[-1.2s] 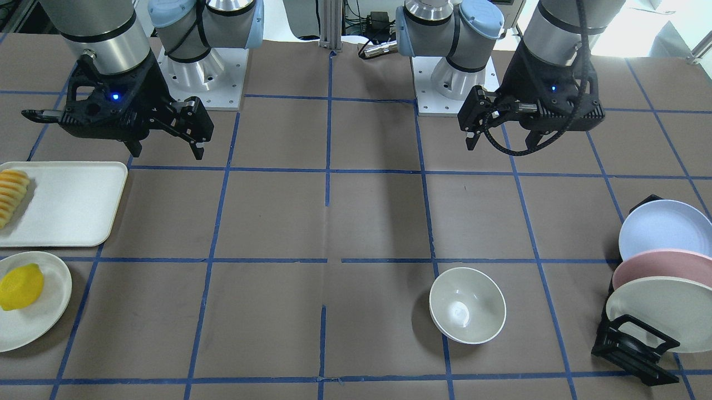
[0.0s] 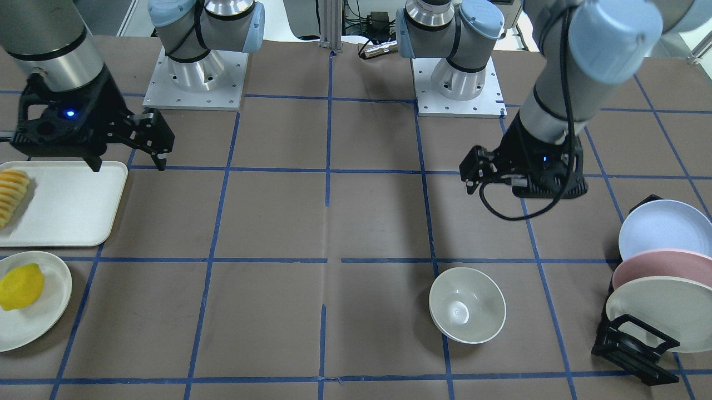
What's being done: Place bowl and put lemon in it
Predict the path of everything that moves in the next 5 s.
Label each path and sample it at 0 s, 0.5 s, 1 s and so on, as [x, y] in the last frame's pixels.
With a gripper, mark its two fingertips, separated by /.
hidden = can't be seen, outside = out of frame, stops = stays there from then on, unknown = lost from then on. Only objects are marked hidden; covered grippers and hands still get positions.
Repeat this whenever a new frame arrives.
white bowl: [467, 306] [467, 306] [467, 306] [454, 301] [429, 292] [373, 270] [332, 255] stops
yellow lemon: [20, 288] [20, 288] [20, 288] [19, 288] [18, 290] [11, 289] [54, 282] [154, 270] [254, 258] [314, 254] [331, 262]
robot's left gripper: [521, 193]/[472, 192] [524, 292]/[480, 290] [513, 311]/[474, 309] [500, 312]/[487, 311] [484, 304]/[484, 304] [390, 270]/[390, 270] [362, 262]/[362, 262] [388, 270]/[366, 268] [460, 238]/[412, 232] [513, 183]/[460, 177] [515, 173]/[463, 167]
robot's right gripper: [160, 168]/[102, 169] [62, 214]/[6, 217] [19, 261]/outside [32, 273]/outside [44, 278]/[1, 285] [39, 283]/[11, 287] [47, 271]/[13, 276] [158, 251]/[125, 256] [274, 242]/[244, 245] [338, 241]/[309, 243] [348, 249]/[321, 251]

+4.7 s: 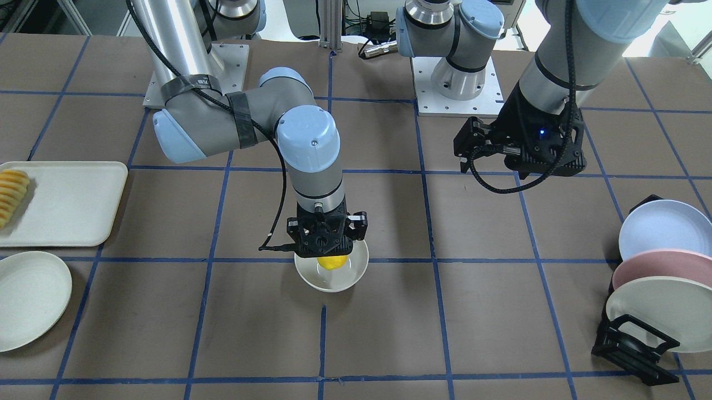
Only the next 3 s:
robot's left gripper: [516, 176]/[464, 170] [517, 171]/[464, 166] [521, 170]/[468, 165] [526, 158]/[472, 154] stops
robot's right gripper: [346, 244]/[318, 246] [347, 251]/[320, 253] [344, 251]/[301, 253] [278, 206]/[228, 204] [223, 140]/[168, 136] [221, 131]/[166, 128] [222, 131]/[167, 128]

